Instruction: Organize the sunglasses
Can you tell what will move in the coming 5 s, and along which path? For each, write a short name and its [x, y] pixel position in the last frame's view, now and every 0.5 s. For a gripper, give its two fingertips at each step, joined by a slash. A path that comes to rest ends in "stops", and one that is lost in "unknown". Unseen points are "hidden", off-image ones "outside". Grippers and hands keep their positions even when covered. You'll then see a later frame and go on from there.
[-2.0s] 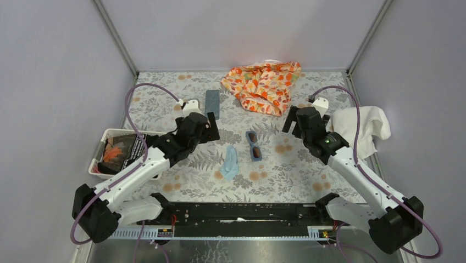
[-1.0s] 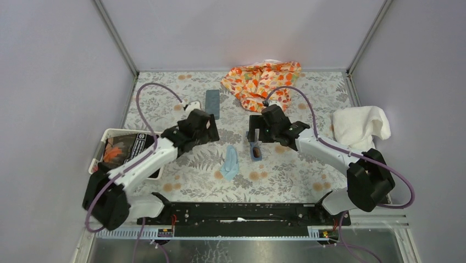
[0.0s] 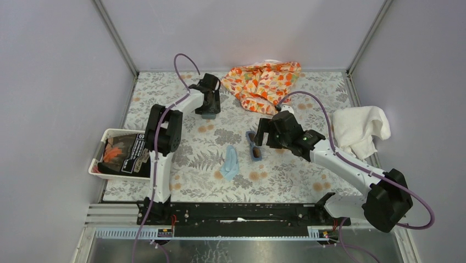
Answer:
grey-blue glasses case with green lining: [210, 105] [216, 113] [224, 128] [225, 124] [234, 128] [234, 128] [234, 128] [235, 127] [240, 118] [235, 118] [231, 119]
robot's left gripper: [201, 113]/[213, 112] [207, 122]/[220, 120] [216, 139]/[226, 136] [218, 133]/[232, 130] [211, 118]/[228, 111] [184, 132]/[200, 121] [183, 137]/[199, 126] [184, 139]/[200, 128] [190, 131]/[204, 121] [211, 124]/[217, 116] [218, 118]/[219, 111]
robot's right gripper: [255, 139]/[274, 141] [254, 141]/[273, 143] [254, 141]/[273, 144] [256, 142]/[275, 144] [253, 137]/[272, 139] [222, 124]/[242, 124] [227, 131]/[245, 130] [228, 131]/[242, 131] [230, 132]/[243, 133] [232, 127]/[237, 130] [231, 121]/[232, 126]

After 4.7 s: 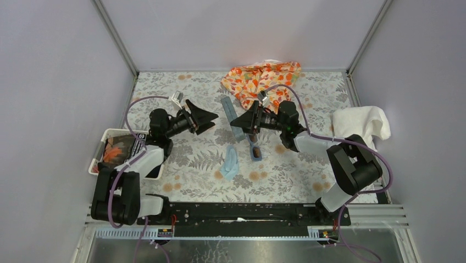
grey-blue glasses case with green lining: [232, 118] [229, 120] [227, 121] [227, 121] [228, 120] [229, 119] [228, 116] [229, 115] [231, 116] [223, 117] [217, 120]
robot's left gripper: [215, 121]/[218, 114] [225, 118]/[226, 111] [227, 115]/[227, 108] [226, 115]/[227, 108] [226, 115]/[227, 109] [224, 114]/[223, 108] [223, 113]/[221, 109] [222, 114]/[221, 110] [223, 115]/[222, 113] [215, 114]/[216, 109] [208, 118]/[213, 110]
robot's right gripper: [231, 123]/[233, 128] [230, 121]/[230, 127] [226, 126]/[226, 131] [226, 126]/[225, 132] [228, 125]/[227, 132] [231, 119]/[228, 128] [233, 114]/[229, 125] [235, 110]/[230, 123] [237, 108]/[230, 123] [242, 123]/[237, 140] [250, 121]/[254, 133]

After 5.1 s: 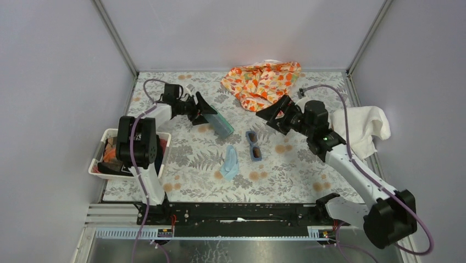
robot's left gripper: [210, 119]/[216, 112] [214, 118]/[221, 111] [208, 120]/[219, 110] [208, 115]/[220, 107] [214, 119]/[227, 114] [216, 121]/[221, 120] [213, 120]/[215, 120] [204, 119]/[205, 119] [198, 117]/[207, 120] [192, 107]/[206, 108] [187, 132]/[202, 129]
robot's right gripper: [257, 113]/[267, 122] [266, 126]/[280, 134] [268, 128]/[283, 135] [267, 128]/[283, 135] [267, 129]/[282, 136] [266, 129]/[282, 136] [266, 130]/[282, 137] [266, 132]/[281, 138] [267, 133]/[282, 139] [244, 144]/[262, 143] [222, 143]/[239, 142]

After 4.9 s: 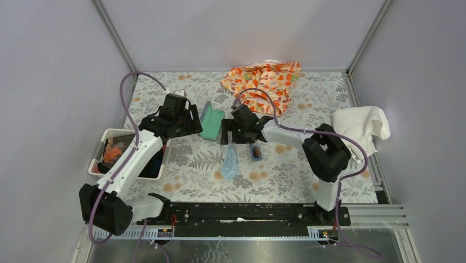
blue-framed sunglasses: [254, 146] [269, 147] [290, 152] stops
robot's left gripper: [187, 131]/[202, 128] [194, 138]/[208, 135] [216, 158]/[228, 159] [224, 168]/[228, 168] [228, 166]/[228, 166] [232, 159]/[233, 159] [227, 165]/[232, 164] [227, 160]/[227, 160] [216, 156]/[216, 156] [212, 156]/[212, 156] [210, 158]/[210, 158]
robot's right gripper: [222, 143]/[240, 142] [250, 139]/[268, 142] [255, 141]/[273, 143] [252, 150]/[270, 151] [253, 149]/[270, 150] [255, 146]/[273, 147] [256, 148]/[274, 150] [248, 153]/[265, 155] [224, 176]/[239, 174] [208, 172]/[221, 168] [216, 166]/[216, 166]

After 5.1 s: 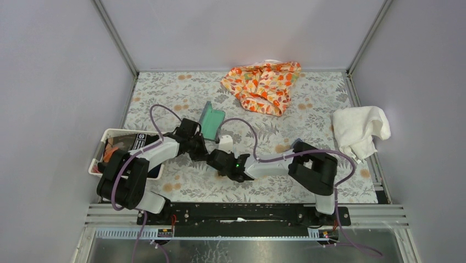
light blue cleaning cloth: [222, 162] [226, 163] [261, 153] [259, 164] [259, 164] [258, 164] [258, 164] [258, 163] [258, 135] [252, 139] [252, 157]
robot's left gripper: [211, 158]/[211, 158] [232, 172]/[232, 172] [271, 151]/[271, 151] [239, 173]/[249, 170] [234, 174]/[246, 173] [243, 175]/[249, 175] [249, 174]/[249, 174] [247, 174]/[247, 174] [245, 133]/[245, 133] [238, 137]/[238, 137] [240, 175]/[240, 175]
robot's right gripper: [222, 166]/[222, 166] [260, 170]/[260, 170] [273, 147]/[278, 147] [268, 155]/[274, 156] [271, 175]/[280, 175] [269, 173]/[278, 174] [271, 172]/[277, 173] [273, 172]/[273, 172] [267, 129]/[267, 129] [264, 132]/[264, 132] [264, 167]/[264, 167]

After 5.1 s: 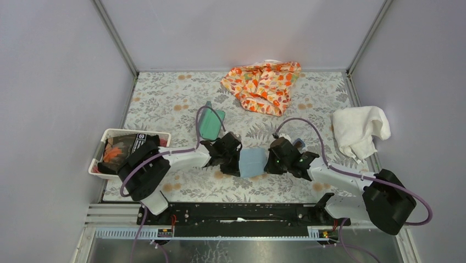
robot's left gripper: [240, 175]/[240, 175] [237, 178]/[240, 178] [231, 160]/[241, 160] [231, 149]/[241, 149] [234, 153]/[238, 153] [239, 155]/[239, 155] [239, 155]/[239, 155] [236, 152]/[242, 152] [239, 155]/[240, 155] [238, 154]/[238, 154] [238, 150]/[238, 150]
robot's right gripper: [265, 169]/[265, 169] [266, 177]/[270, 178] [267, 166]/[275, 166] [262, 150]/[269, 150] [264, 154]/[269, 154] stops

